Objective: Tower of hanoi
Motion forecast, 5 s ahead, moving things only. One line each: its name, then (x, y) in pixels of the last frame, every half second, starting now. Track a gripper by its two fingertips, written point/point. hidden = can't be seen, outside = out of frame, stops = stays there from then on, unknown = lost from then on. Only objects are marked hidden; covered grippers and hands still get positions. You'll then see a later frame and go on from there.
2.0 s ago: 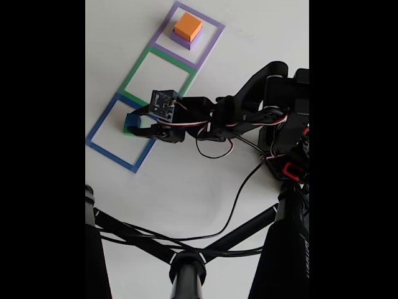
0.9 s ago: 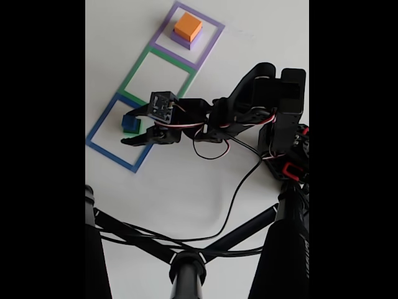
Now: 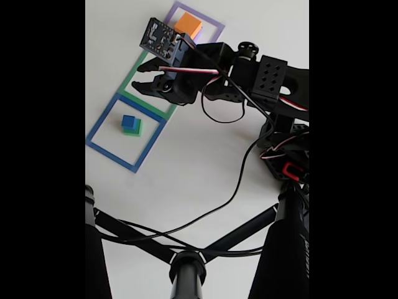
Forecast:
black robot gripper: (137, 70)/(132, 84) (202, 39)/(197, 48) (221, 20)/(202, 36) (240, 0)/(208, 24) (231, 6)/(194, 32) (222, 11)/(182, 38) (215, 12)/(178, 38) (202, 13)/(168, 39) (201, 14)/(167, 40) (200, 15)/(167, 41) (199, 15)/(169, 39)

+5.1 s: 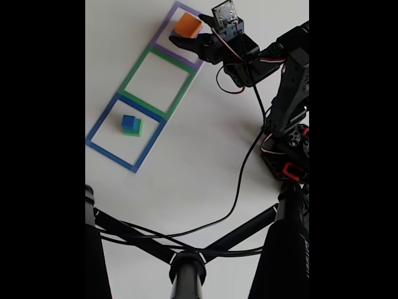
orange block: (188, 27) (188, 26) (188, 26) (185, 24) (182, 22) (179, 20) (185, 39) (182, 61) (163, 74) (156, 78) (158, 75)
black robot gripper: (199, 16)/(169, 38) (199, 16)/(173, 34) (198, 17)/(176, 31) (196, 17)/(175, 30) (193, 15)/(173, 29) (189, 10)/(170, 29) (197, 25)/(178, 52) (192, 46)/(176, 73) (171, 61)/(157, 84) (163, 67)/(150, 88) (165, 65)/(152, 86)

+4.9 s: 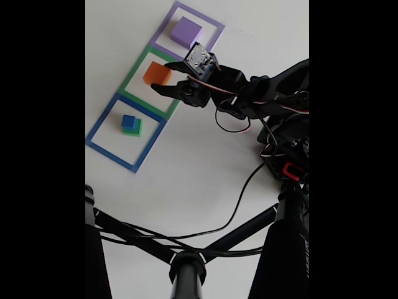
orange block: (157, 75) (161, 74) (162, 79) stops
black robot gripper: (165, 65)/(151, 86) (168, 65)/(155, 85) (169, 69)/(156, 89) (167, 67)/(152, 90) (164, 64)/(148, 92) (163, 45)/(152, 62) (179, 47)/(174, 57) (187, 67)/(182, 82) (165, 82)/(157, 110) (150, 92)/(141, 127) (143, 99)/(135, 135)

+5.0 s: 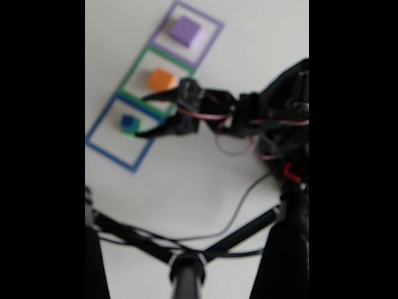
small blue cube: (129, 123) (129, 123) (129, 123) (129, 123) (129, 123) (129, 123) (129, 122) (125, 115) (119, 105) (116, 93) (153, 52)
black robot gripper: (142, 99)/(135, 135) (131, 100)/(123, 135) (128, 104)/(121, 139) (126, 109)/(121, 144) (128, 111)/(123, 145) (127, 112)/(122, 139) (126, 113)/(122, 131) (121, 106)/(117, 122) (113, 96)/(109, 112) (109, 83)/(104, 100) (146, 44)/(140, 60)

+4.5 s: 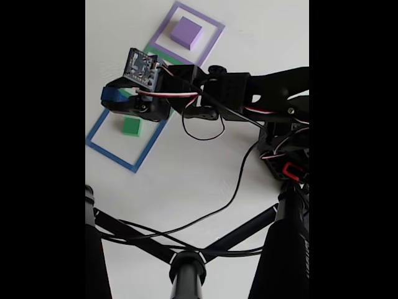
small blue cube: (114, 95) (150, 55) (187, 14) hidden (202, 9) (199, 12) (195, 15) (193, 20) (190, 25) (189, 28) (189, 28)
black robot gripper: (106, 86)/(102, 103) (144, 47)/(138, 63) (182, 8)/(173, 23) (207, 0)/(196, 3) (207, 1)/(194, 9) (202, 3)/(189, 13) (199, 7)/(185, 16) (196, 12)/(181, 23) (194, 17)/(177, 30) (194, 23)/(178, 36) (198, 30)/(187, 40)

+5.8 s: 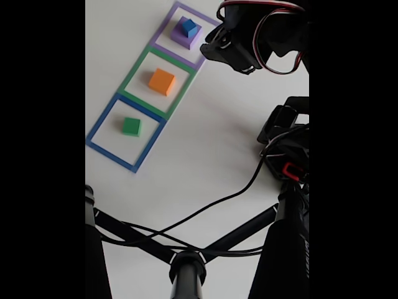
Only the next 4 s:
black robot gripper: (205, 40)/(201, 48) (191, 59)/(180, 85) (159, 77)/(148, 117) (137, 91)/(129, 134) (134, 100)/(127, 141) (132, 108)/(127, 148) (131, 113)/(127, 149) (130, 116)/(126, 145) (129, 118)/(125, 141)

